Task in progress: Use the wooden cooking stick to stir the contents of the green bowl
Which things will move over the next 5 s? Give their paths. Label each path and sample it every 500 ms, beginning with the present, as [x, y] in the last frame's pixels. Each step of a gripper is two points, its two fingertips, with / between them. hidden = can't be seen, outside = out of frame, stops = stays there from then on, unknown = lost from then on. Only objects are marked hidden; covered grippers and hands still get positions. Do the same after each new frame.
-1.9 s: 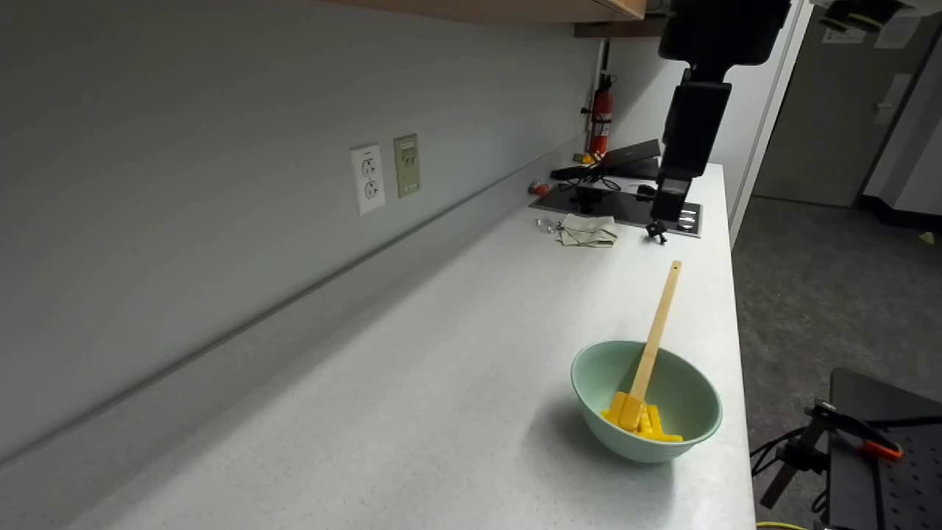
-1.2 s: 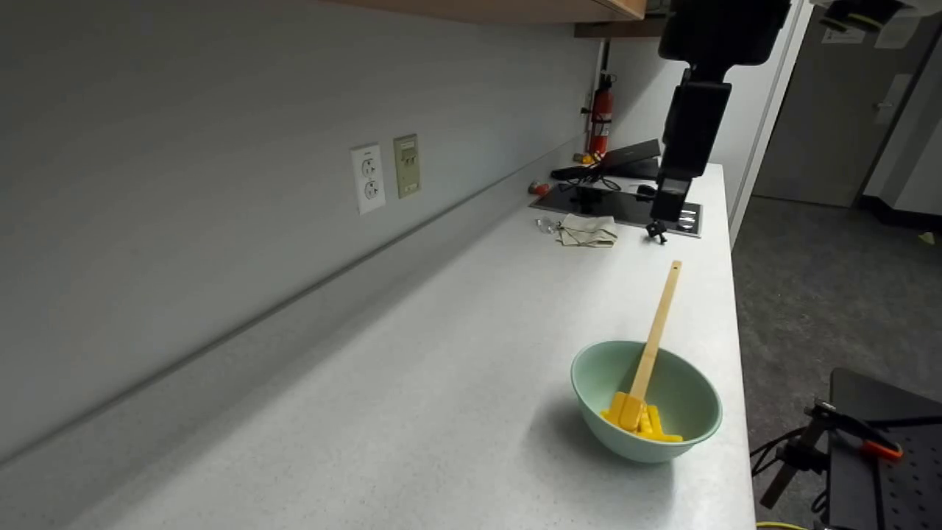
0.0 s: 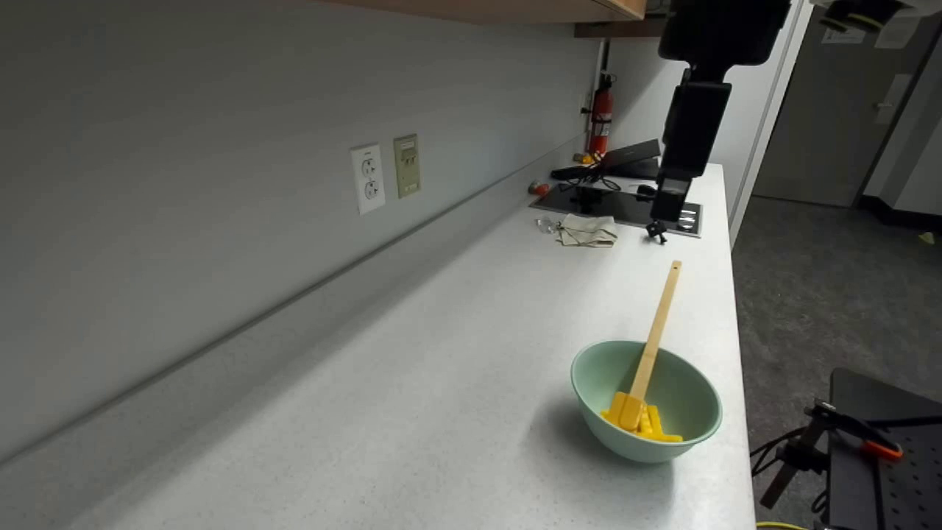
gripper: [666, 183]/[662, 214] [666, 183]/[662, 214] [680, 191]/[673, 223] [682, 192]/[675, 224] [670, 194]/[656, 221] [674, 197]/[654, 221] [674, 198]/[654, 222] [677, 201]/[656, 225] [690, 203]/[665, 225] [695, 214]/[657, 234] [702, 229]/[647, 243]

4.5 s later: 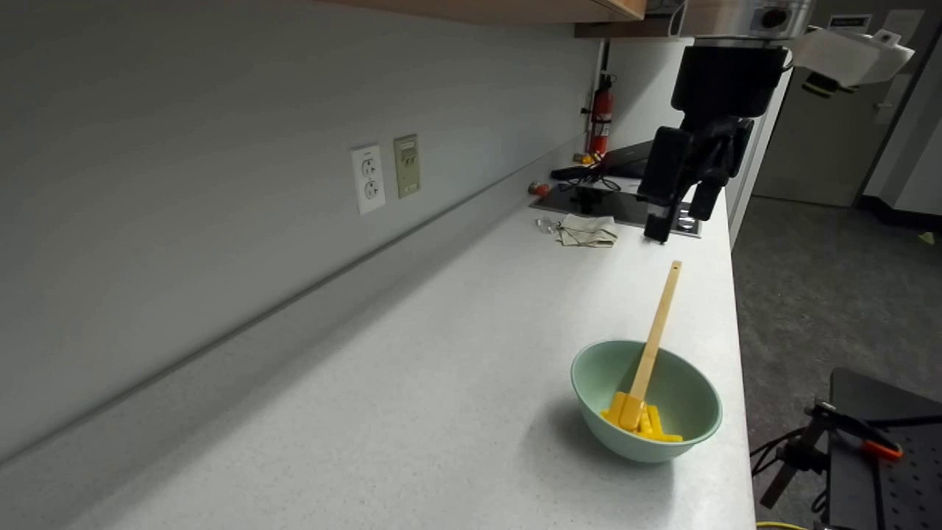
gripper: [696, 216]/[656, 235] [701, 229]/[647, 243] [704, 234]/[645, 247] [715, 250]/[647, 256] [716, 254]/[647, 259] [719, 260]/[650, 265] [705, 265]/[639, 263] [701, 281]/[638, 277] [705, 280]/[643, 277] [707, 277]/[645, 276] [700, 281]/[638, 279]

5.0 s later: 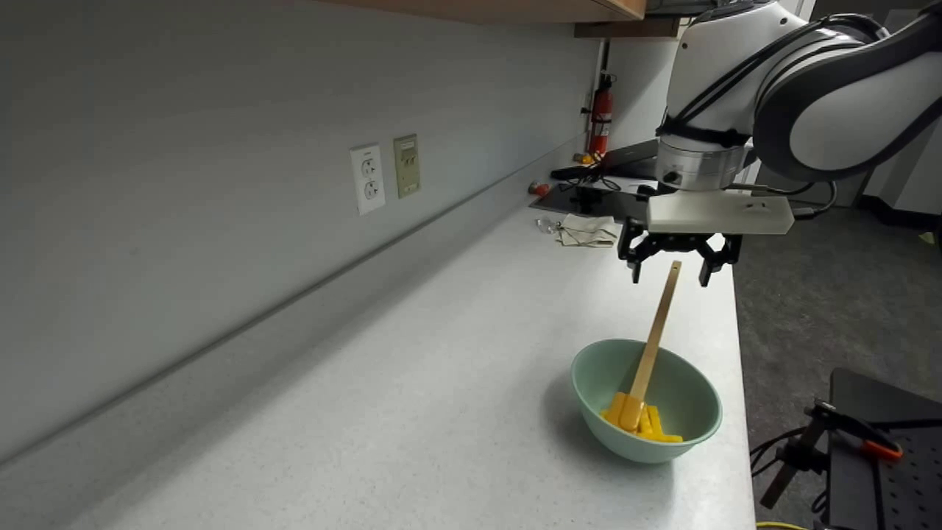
wooden spatula with yellow head: [648, 356] [653, 360] [659, 363] [661, 357] [687, 349] [696, 356] [697, 356] [694, 355] [657, 343] [629, 320] [624, 319]
green bowl: [646, 400] [665, 407] [683, 414] [697, 419] [698, 420] [698, 420] [698, 420] [698, 420] [698, 420] [668, 400] [655, 392]
yellow toy fries: [640, 423] [657, 428] [673, 434] [678, 436] [677, 434] [677, 434] [677, 434] [677, 434] [678, 434] [654, 412] [643, 404]
gripper: [700, 281]/[638, 279] [683, 293]/[640, 291] [659, 283]/[648, 283] [653, 261]/[641, 261] [663, 238]/[651, 240] [667, 242]/[655, 244] [661, 243]/[649, 245] [660, 243]/[649, 245] [642, 238]/[630, 239] [623, 217]/[611, 218] [622, 221]/[611, 222]

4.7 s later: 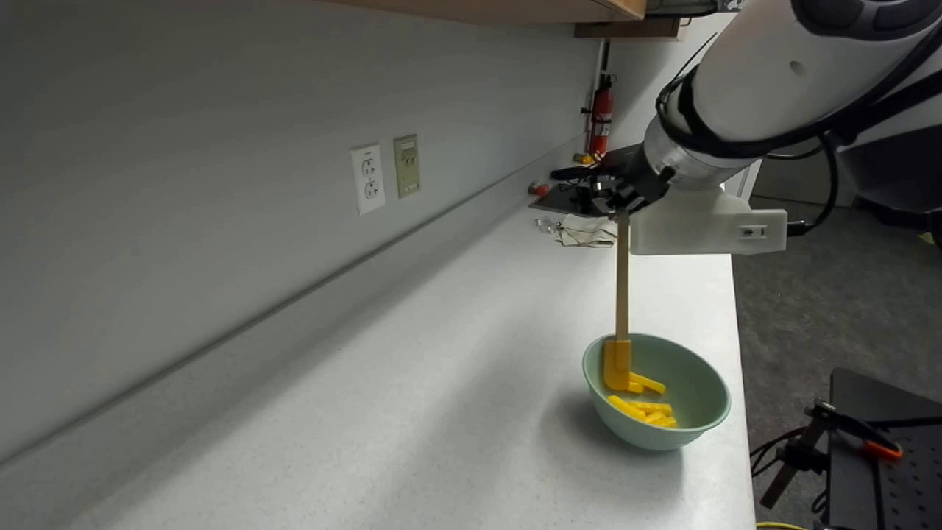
wooden spatula with yellow head: [621, 312] [626, 322] [628, 326] [626, 322] [623, 320] [620, 331] [620, 331] [623, 320] [614, 320] [609, 326] [615, 330]
gripper: [621, 212]/[610, 212] [621, 228]/[610, 228] [623, 228]/[612, 229] [623, 225]/[612, 225] [617, 222]/[606, 222] [612, 237]/[601, 237] [612, 242]/[601, 242] [617, 223]/[606, 223] [609, 225]/[598, 225] [601, 233]/[591, 233] [608, 242]/[597, 242]

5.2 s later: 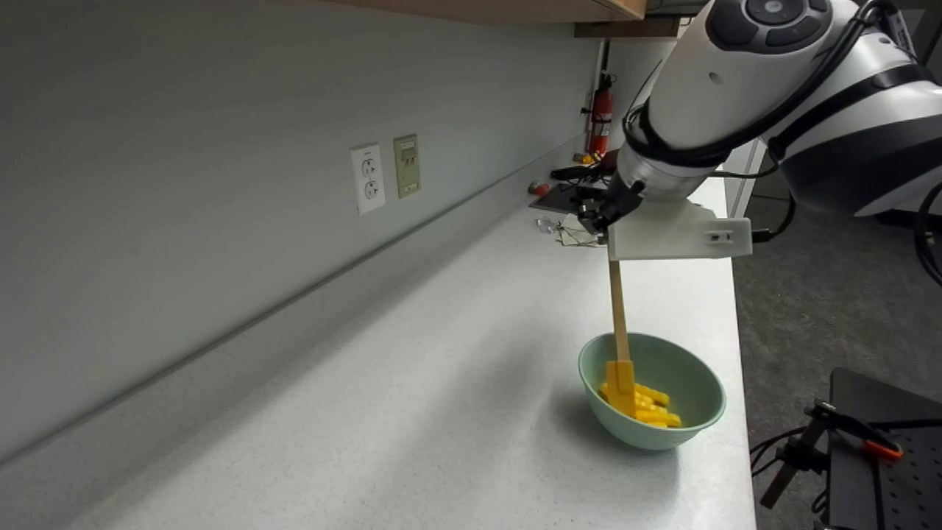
yellow toy fries: [640, 405] [643, 401] [645, 402] [647, 399] [648, 387] [643, 387] stops

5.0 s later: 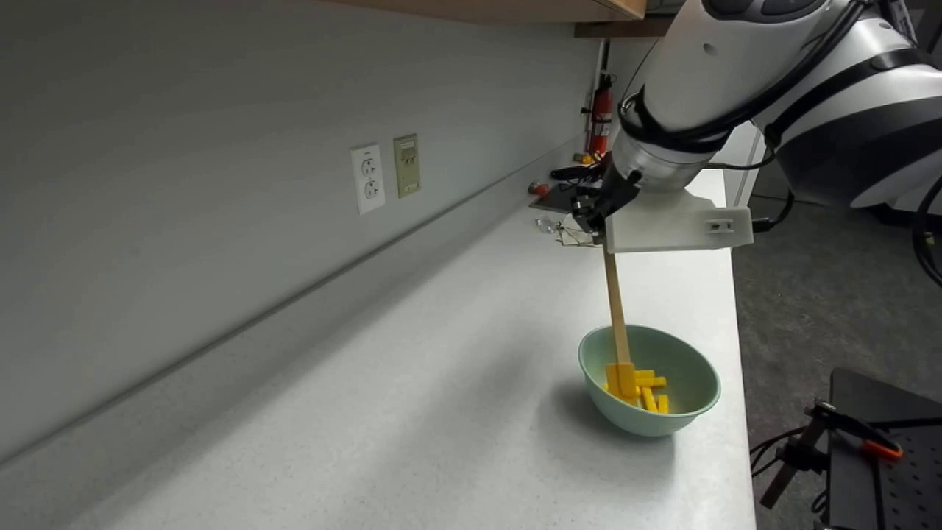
wooden spatula with yellow head: [618, 328] [625, 321] [626, 319] [625, 324] [629, 324] [631, 319] [629, 306] [626, 306] [621, 326] [617, 325] [615, 315]
gripper: [606, 238]/[595, 238] [614, 227]/[603, 228] [615, 225]/[605, 226] [608, 233]/[598, 234] [615, 236]/[604, 237] [615, 224]/[604, 225] [613, 199]/[602, 200] [612, 206]/[602, 207] [609, 235]/[598, 236] [603, 233]/[592, 234] [601, 228]/[591, 230]

